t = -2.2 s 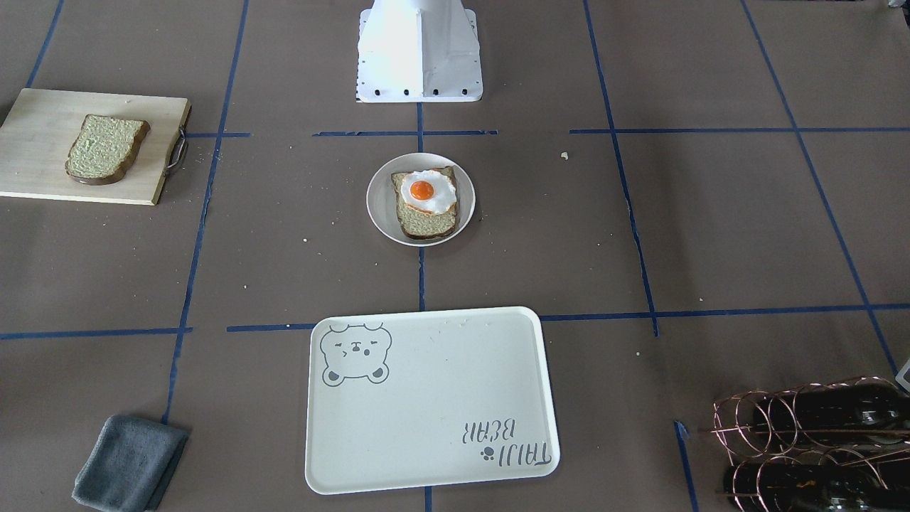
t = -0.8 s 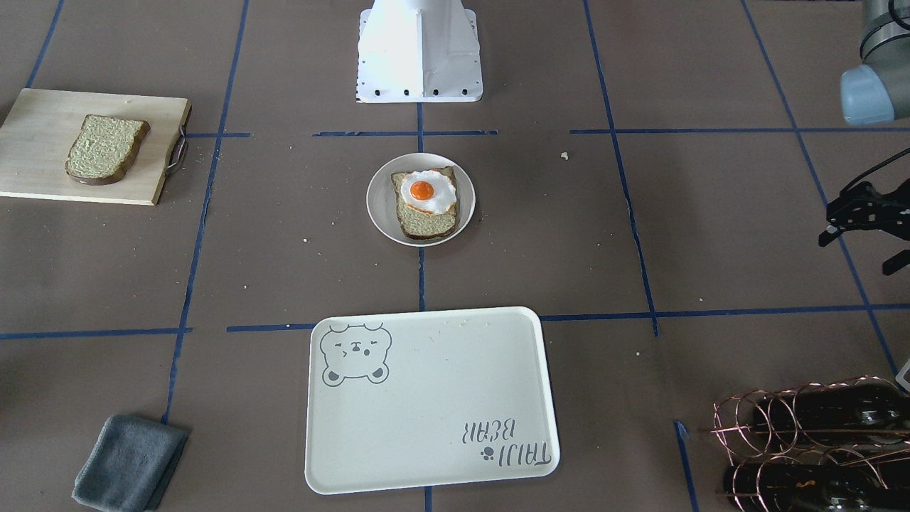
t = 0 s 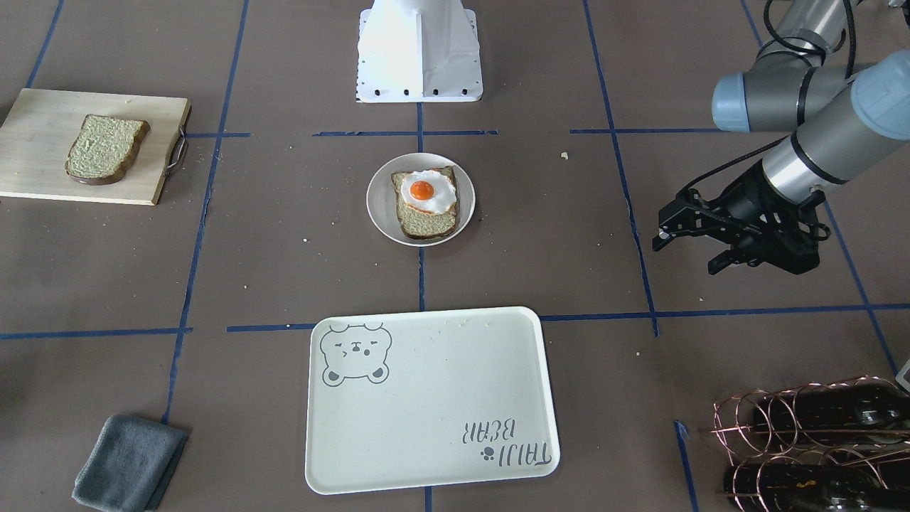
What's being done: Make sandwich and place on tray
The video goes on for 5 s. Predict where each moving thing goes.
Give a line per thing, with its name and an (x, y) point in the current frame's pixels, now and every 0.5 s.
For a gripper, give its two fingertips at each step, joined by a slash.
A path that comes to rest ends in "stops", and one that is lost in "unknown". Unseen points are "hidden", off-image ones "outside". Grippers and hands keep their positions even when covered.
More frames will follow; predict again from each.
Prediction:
plain bread slice: (107, 148) (107, 148) (107, 148) (107, 148) (107, 148) (106, 148) (105, 147) (104, 147) (110, 146) (137, 154) (174, 166)
robot's left gripper: (706, 269)/(655, 247) (656, 252)/(606, 233) (643, 245)/(593, 227) (644, 246)/(594, 228) (644, 248)/(595, 230) stops
robot's right gripper: outside (54, 171)/(10, 177) (87, 144)/(44, 147) (95, 143)/(54, 145) (95, 142)/(60, 143) (90, 143)/(68, 144) (88, 143)/(66, 144) (84, 144)/(74, 145) (85, 144)/(84, 144) (84, 138)/(82, 138) (104, 141)/(103, 142)

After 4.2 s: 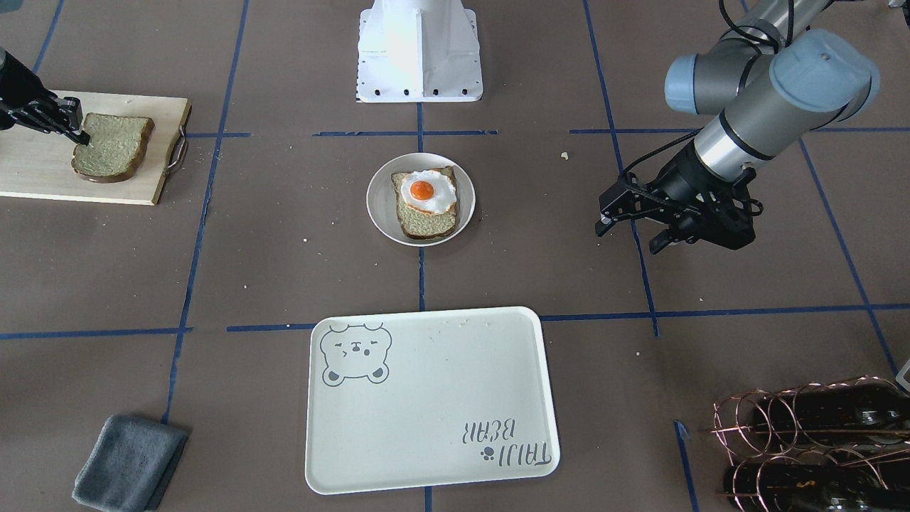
plain bread slice: (112, 146) (149, 158) (186, 169) (265, 181) (368, 190) (423, 192) stops
robot's left gripper: (648, 250)/(598, 233) (648, 250)/(599, 233) (649, 251)/(599, 235) (650, 253)/(601, 237) (651, 253)/(602, 238) (651, 253)/(602, 238) (651, 253)/(602, 238) (650, 253)/(601, 238) (619, 246)/(571, 233) (552, 225)/(506, 217) (508, 206)/(473, 202)
robot's right gripper: (87, 142)/(85, 142) (82, 136)/(81, 136) (128, 151)/(126, 151) (249, 180)/(247, 181) (369, 179)/(367, 180) (399, 186)/(397, 186) (400, 187)/(398, 188) (409, 188)/(386, 195) (391, 204)/(346, 212) (326, 225)/(275, 228) (255, 231)/(199, 238)

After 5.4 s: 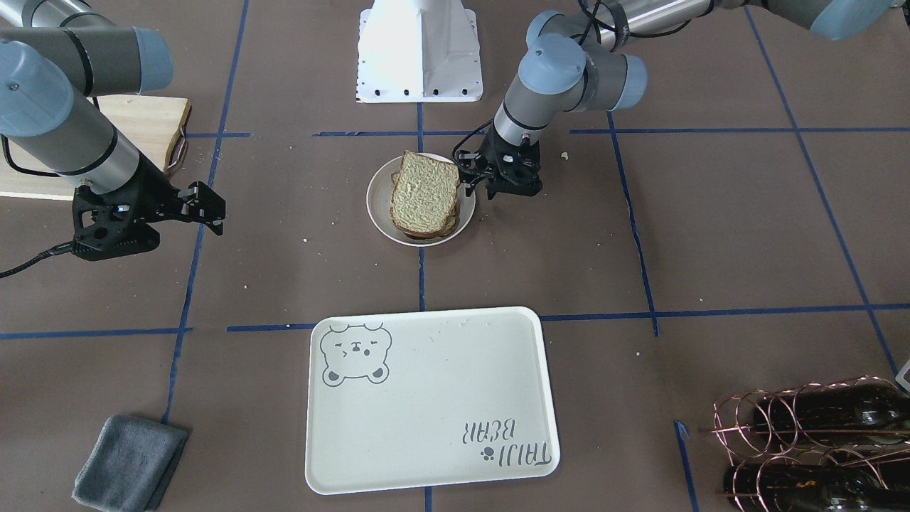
plain bread slice: (427, 193) (425, 194) (423, 195) (416, 192) (408, 190) (399, 204) (391, 259) (401, 306) (410, 354) (418, 396) (417, 402)
round white plate: (421, 199) (421, 199) (420, 199) (413, 196) (406, 193) (397, 205) (387, 256) (396, 302) (406, 349) (414, 390) (412, 393)
bread slice with fried egg: (425, 202) (425, 202) (425, 202) (418, 199) (410, 197) (401, 209) (391, 257) (400, 301) (409, 346) (416, 386) (414, 388)
robot's left gripper: (487, 196)/(466, 193) (476, 192)/(458, 189) (473, 196)/(461, 194) (465, 193)/(461, 193) (459, 193)/(456, 192) (446, 189)/(444, 189) (438, 239)/(436, 239) (453, 316)/(452, 317) (457, 352)/(456, 353) (454, 342)/(447, 349) (496, 335)/(466, 356)
robot's right gripper: (220, 231)/(162, 241) (211, 230)/(154, 241) (210, 230)/(152, 240) (205, 228)/(147, 238) (157, 221)/(98, 232) (102, 218)/(40, 229) (4, 211)/outside outside outside stops

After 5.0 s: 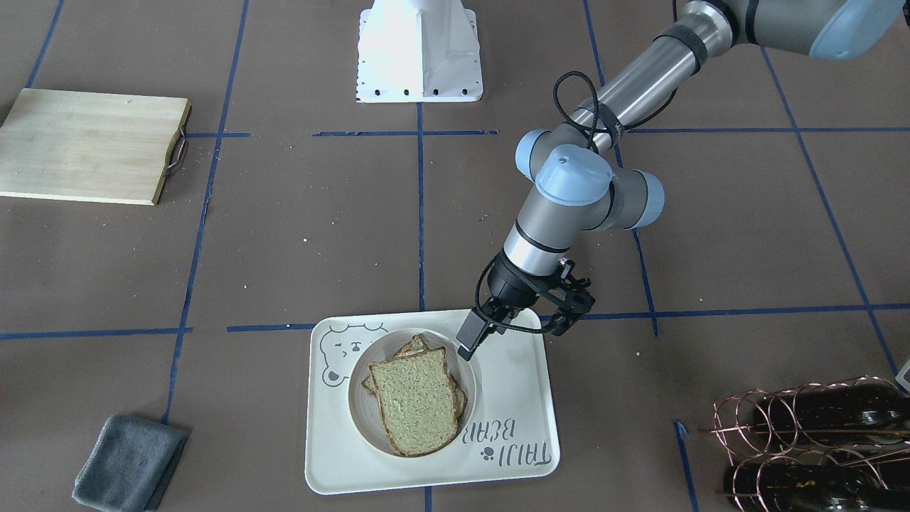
robot's left gripper: (495, 335)/(465, 356) (596, 314)/(553, 322) (727, 298)/(669, 292) (812, 289)/(747, 276) (857, 292)/(791, 283) outside/(867, 257) outside outside outside stops

